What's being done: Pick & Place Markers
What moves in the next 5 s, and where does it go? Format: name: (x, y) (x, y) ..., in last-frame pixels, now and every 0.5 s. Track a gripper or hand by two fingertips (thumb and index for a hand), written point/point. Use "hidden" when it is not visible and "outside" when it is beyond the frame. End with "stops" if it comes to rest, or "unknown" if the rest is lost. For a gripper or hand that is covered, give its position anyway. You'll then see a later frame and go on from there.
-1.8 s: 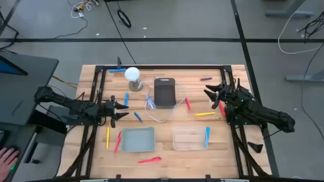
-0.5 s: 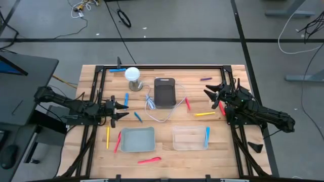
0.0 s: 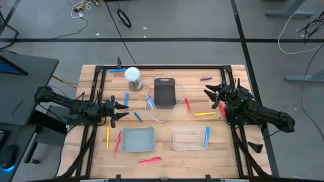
robot's left gripper: (129, 108)/(129, 113) (129, 108)/(129, 113) (129, 108)/(129, 113) (125, 99)/(125, 106) (123, 98)/(124, 105) (125, 97)/(126, 104) (125, 94)/(127, 101) (118, 96)/(119, 103) (114, 83)/(116, 89) (108, 74)/(112, 78) (110, 66)/(113, 71)

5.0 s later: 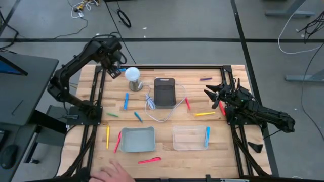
hand on the right: (102, 181)/(90, 180) (107, 173)/(94, 162) (108, 161)/(95, 151) (107, 156)/(94, 147) (106, 152)/(92, 145) (106, 150)/(91, 144) (106, 153)/(93, 147) stops
robot's left gripper: (110, 66)/(113, 71) (111, 64)/(115, 67) (109, 64)/(115, 66) (109, 64)/(114, 64) (111, 62)/(115, 59) (113, 64)/(113, 59) (115, 70)/(114, 66) (114, 72)/(113, 68) (115, 73)/(115, 69) stops

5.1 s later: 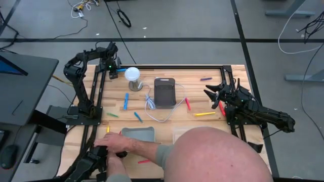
blue marker: (118, 70) (118, 71) (118, 70) (119, 65) (121, 55) (127, 41) (135, 34) (141, 41) (144, 51) (143, 59) (143, 67)
hand on the left: (119, 158)/(110, 150) (119, 159)/(110, 152) (118, 161)/(108, 154) (116, 163)/(106, 156) (113, 168)/(102, 161) (112, 173)/(101, 167) (117, 178)/(106, 175) outside outside outside outside
hand on the right: (107, 150)/(94, 145) (106, 151)/(94, 146) (104, 153)/(90, 147) (99, 155)/(83, 151) (90, 161)/(73, 156) (81, 172)/(64, 165) (71, 180)/(57, 176) outside outside outside outside
robot's left gripper: (116, 75)/(115, 70) (116, 74)/(116, 73) (117, 72)/(117, 71) (116, 67)/(115, 65) (117, 57)/(117, 55) (126, 38)/(126, 35) (135, 28)/(135, 26) (144, 39)/(143, 40) (146, 45)/(146, 46) (144, 53)/(145, 53) (143, 62)/(145, 62)

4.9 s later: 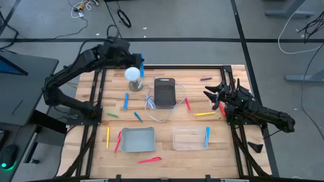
blue marker: (142, 66) (149, 72) (156, 79) (157, 83) (160, 88) (160, 92) (161, 95) (163, 96) stops
robot's left gripper: (142, 60)/(144, 60) (151, 68)/(153, 68) (155, 75)/(157, 75) (156, 79)/(158, 79) (158, 84)/(161, 84) (158, 88)/(161, 88) (159, 89)/(161, 89) (158, 89)/(162, 89) (159, 89)/(164, 89) (162, 88)/(167, 88) (159, 88)/(164, 88)

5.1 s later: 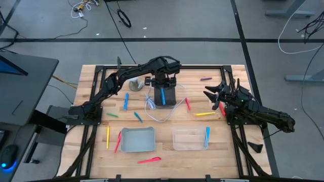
robot's left gripper: (157, 88)/(163, 89) (153, 84)/(159, 84) (152, 83)/(158, 83) (137, 84)/(143, 85) (125, 87)/(131, 88) (122, 92)/(128, 92) (123, 97)/(128, 96) (123, 100)/(128, 100) (123, 102)/(128, 102) (125, 102)/(130, 101) (126, 102)/(129, 102)

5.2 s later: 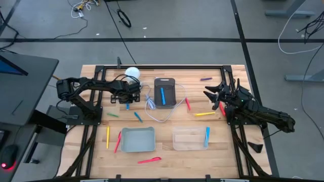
blue marker: (128, 101) (126, 101) (125, 96) (125, 92) (126, 91) (137, 86) (151, 81) (158, 81) (159, 84) (159, 88) (159, 92)
robot's left gripper: (127, 102)/(129, 102) (125, 103)/(127, 103) (125, 97)/(127, 97) (124, 92)/(126, 92) (124, 92)/(127, 92) (136, 87)/(138, 87) (150, 82)/(153, 82) (159, 80)/(161, 80) (158, 87)/(160, 87) (159, 92)/(161, 91) (159, 92)/(161, 92)

